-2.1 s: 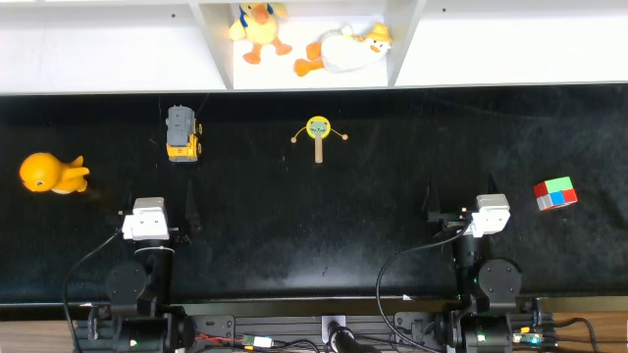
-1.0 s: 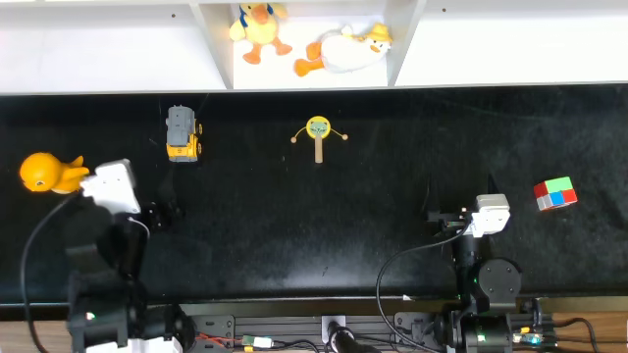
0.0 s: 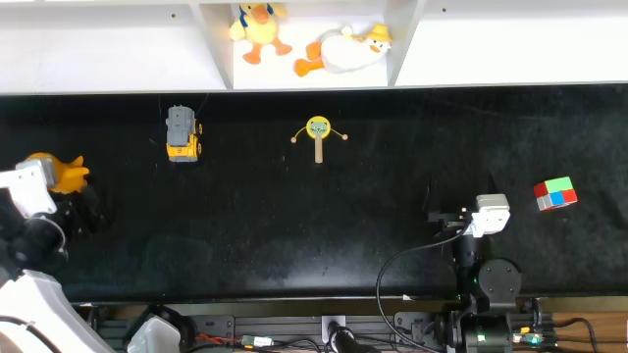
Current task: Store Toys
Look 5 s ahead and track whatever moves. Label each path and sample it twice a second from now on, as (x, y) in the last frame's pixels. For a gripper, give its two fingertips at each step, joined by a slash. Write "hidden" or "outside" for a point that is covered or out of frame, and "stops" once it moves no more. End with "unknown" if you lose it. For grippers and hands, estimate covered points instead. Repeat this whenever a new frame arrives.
orange dinosaur toy: (53, 174) (53, 174) (53, 174) (53, 174) (53, 174) (52, 173) (48, 165) (45, 128) (43, 92) (44, 67) (50, 64)
robot's left gripper: (65, 193)/(111, 180) (13, 212)/(71, 201) outside/(53, 203) outside/(51, 190) (6, 180)/(58, 176) (6, 180)/(58, 176) (26, 177)/(37, 176) (22, 151)/(28, 149) (30, 95)/(35, 94) (27, 76)/(32, 75) (35, 67)/(41, 66)

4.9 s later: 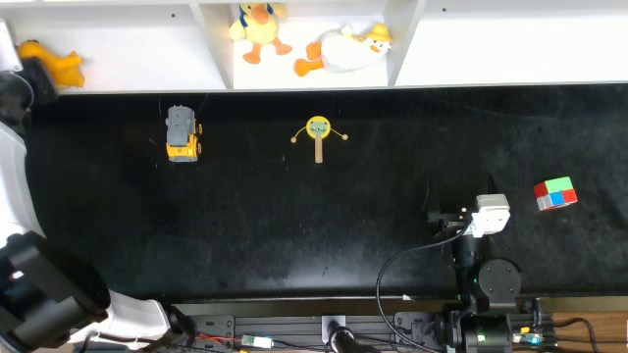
robot's left gripper: (32, 69)/(38, 67) (37, 64)/(44, 62) (38, 56)/(46, 54) (32, 56)/(53, 50) (14, 55)/(67, 42) (17, 59)/(70, 45) (22, 68)/(75, 54) (23, 102)/(77, 86) (86, 177)/(138, 163) (152, 150)/(200, 151) (163, 142)/(204, 142)

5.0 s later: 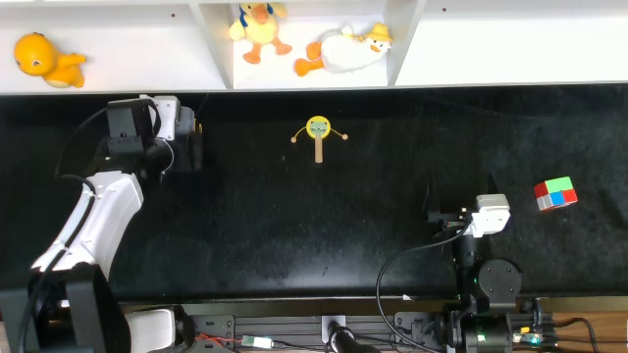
yellow and grey toy truck: (184, 134) (184, 133) (173, 133) (167, 103) (162, 57) stops
robot's left gripper: (163, 142)/(204, 142) (170, 141)/(191, 141) (159, 143)/(182, 143) (152, 116)/(175, 115) (147, 67)/(171, 67) (146, 62)/(178, 61) (136, 77)/(186, 76) (131, 141)/(185, 139) (115, 157)/(174, 154) (133, 183)/(187, 181) (133, 183)/(187, 181)

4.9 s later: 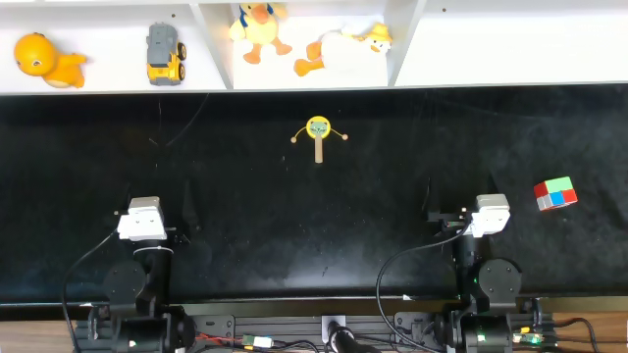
robot's right gripper: (430, 177)/(485, 173) (430, 177)/(485, 173) (405, 193)/(454, 191) (356, 194)/(406, 191) (302, 168)/(351, 165) (303, 146)/(349, 152) (300, 163)/(345, 164) (301, 168)/(345, 164) (300, 163)/(343, 158) (319, 154)/(320, 154) (337, 165)/(341, 165)

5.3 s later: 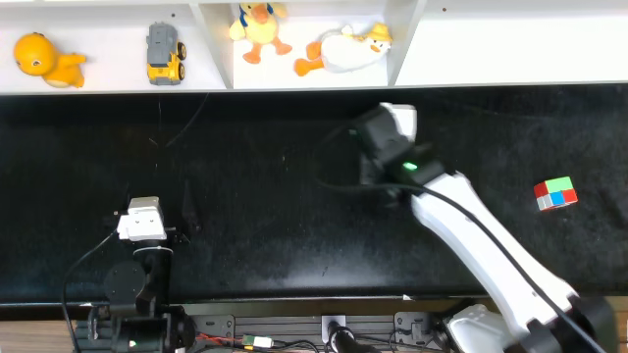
yellow rattle drum: hidden (446, 118) (443, 77) (442, 48) stops
robot's right gripper: (381, 162)/(386, 162) (450, 136)/(455, 136) (446, 102)/(451, 102) (446, 65)/(450, 64) (436, 57)/(442, 56) (428, 72)/(442, 69) (427, 133)/(460, 128) (424, 176)/(476, 169) (452, 167)/(507, 168) (521, 232)/(577, 244) (550, 225)/(603, 228)

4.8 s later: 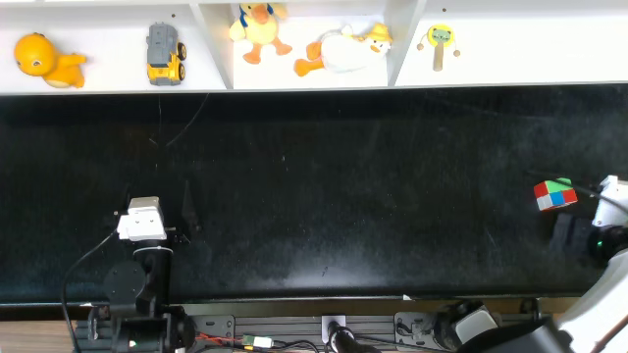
multicoloured puzzle cube: (555, 193) (555, 193) (555, 193) (555, 193) (555, 193) (558, 184) (573, 142) (582, 92) (561, 63) (551, 52) (549, 51)
robot's right gripper: (553, 231)/(609, 239) (547, 209)/(596, 206) (535, 202)/(582, 193) (537, 202)/(581, 193) (540, 202)/(575, 196) (545, 197)/(567, 193) (569, 145)/(595, 140) (574, 94)/(601, 88) (551, 61)/(576, 56) (537, 58)/(563, 54) (524, 60)/(574, 54)

